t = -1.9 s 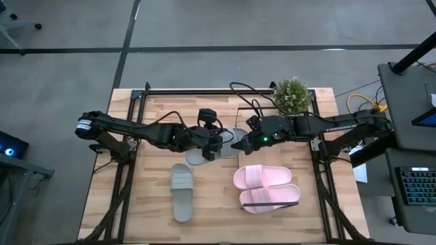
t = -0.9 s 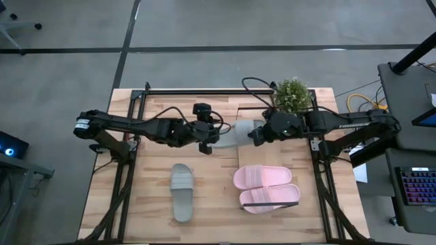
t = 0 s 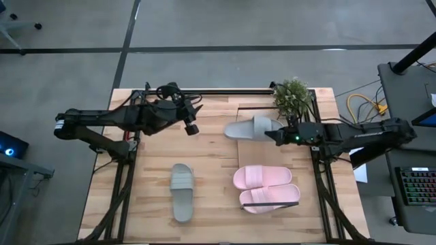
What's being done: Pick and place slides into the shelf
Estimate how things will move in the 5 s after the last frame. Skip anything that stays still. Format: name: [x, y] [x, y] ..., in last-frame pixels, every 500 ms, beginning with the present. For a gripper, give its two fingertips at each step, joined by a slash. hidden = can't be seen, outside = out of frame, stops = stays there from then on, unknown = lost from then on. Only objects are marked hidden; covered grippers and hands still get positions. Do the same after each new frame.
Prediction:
robot's right gripper: [265, 132]/[265, 132] [269, 134]/[269, 134] [271, 133]/[271, 133] [273, 132]/[273, 132] [273, 132]/[273, 132] [271, 132]/[271, 132] [271, 133]/[271, 133] [271, 131]/[273, 131] [272, 132]/[275, 130] [275, 131]/[278, 129] [278, 127]/[281, 124]

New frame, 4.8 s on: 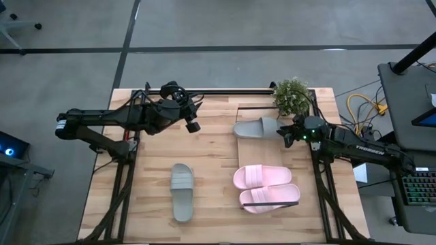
robot's left gripper: [198, 94]/[201, 101] [201, 97]/[204, 104] [203, 113]/[206, 119] [191, 142]/[193, 148] [184, 167]/[186, 173] [177, 174]/[178, 181] [179, 181]/[180, 187] [180, 181]/[182, 187] [179, 189]/[180, 195] [175, 183]/[176, 188] [178, 178]/[179, 183]
robot's right gripper: [277, 131]/[280, 128] [278, 116]/[280, 114] [281, 116]/[282, 114] [279, 118]/[280, 115] [279, 117]/[280, 115] [279, 116]/[280, 114] [278, 116]/[278, 116] [272, 118]/[273, 118] stops

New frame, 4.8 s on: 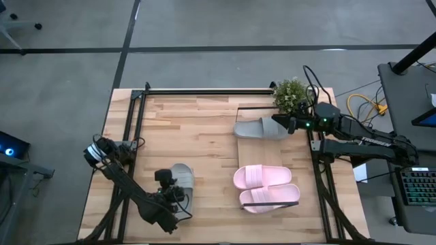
grey slide sandal: [182, 192] [181, 191] [184, 187] [190, 178] [201, 169] [211, 164] [213, 163] [213, 163] stops
robot's left gripper: [176, 180]/[177, 185] [179, 179]/[179, 181] [179, 180]/[179, 180] [183, 167]/[183, 167] [202, 155]/[202, 155] [213, 149]/[213, 149] [215, 148]/[215, 148] [215, 148]/[215, 148] [215, 148]/[215, 148] [216, 146]/[216, 146] [217, 143]/[217, 143]
robot's right gripper: [272, 117]/[273, 116] [272, 116]/[272, 115] [271, 118]/[272, 118] [270, 128]/[270, 128] [265, 130]/[265, 135] [263, 124]/[259, 125] [245, 141]/[244, 137] [235, 154]/[234, 146] [234, 156]/[233, 148] [233, 163]/[231, 155] [230, 162]/[229, 154]

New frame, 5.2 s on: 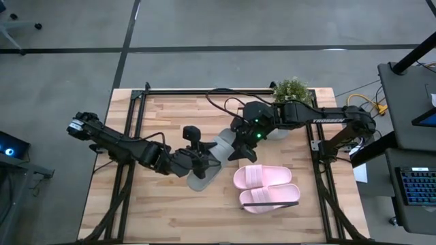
grey slide sandal: [212, 159] [211, 156] [213, 152] [219, 147] [229, 144] [241, 131] [250, 132] [256, 140] [258, 142] [260, 144] [261, 148]
robot's left gripper: [217, 142]/[217, 142] [218, 139]/[218, 139] [217, 138]/[218, 141] [216, 136]/[218, 142] [209, 127]/[211, 133] [200, 120]/[203, 126] [196, 117]/[200, 122] [196, 116]/[200, 122] [196, 116]/[200, 122] stops
robot's right gripper: [230, 162]/[229, 155] [229, 159]/[229, 158] [229, 156]/[229, 156] [231, 153]/[231, 153] [241, 147]/[241, 147] [253, 137]/[253, 137] [262, 142]/[262, 142] [271, 147]/[271, 146] [271, 150]/[271, 150] [272, 154]/[272, 154] [273, 156]/[273, 156]

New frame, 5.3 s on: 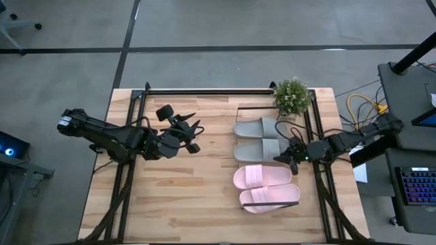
robot's left gripper: [195, 113]/[199, 119] [195, 113]/[199, 118] [196, 113]/[200, 119] [197, 115]/[201, 121] [209, 122]/[212, 128] [213, 115]/[213, 115] [189, 102]/[189, 102] [198, 107]/[198, 107] [207, 107]/[207, 107] [213, 120]/[213, 120] [203, 129]/[203, 129]
robot's right gripper: [274, 158]/[274, 158] [275, 160]/[275, 159] [278, 161]/[279, 157] [282, 153]/[283, 149] [286, 143]/[285, 139] [277, 108]/[277, 108] [307, 113]/[307, 113] [308, 125]/[308, 125] [288, 137]/[288, 137] [287, 139]/[286, 139] [283, 133]/[283, 133]

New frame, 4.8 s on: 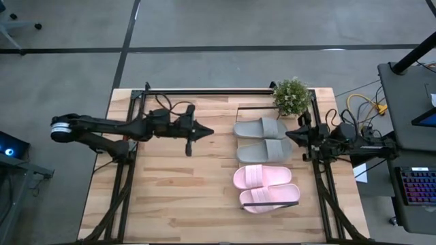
robot's left gripper: [215, 131]/[215, 131] [185, 128]/[185, 128] [178, 131]/[178, 131] [177, 141]/[177, 141] [172, 142]/[172, 142] [172, 140]/[172, 140] [172, 141]/[172, 141] [173, 142]/[173, 142] [173, 152]/[173, 152] stops
robot's right gripper: [286, 133]/[286, 133] [280, 132]/[280, 132] [280, 129]/[280, 129] [277, 129]/[278, 129] [275, 127]/[275, 127] [274, 133]/[274, 133] [277, 144]/[277, 144] [274, 149]/[274, 149] stops

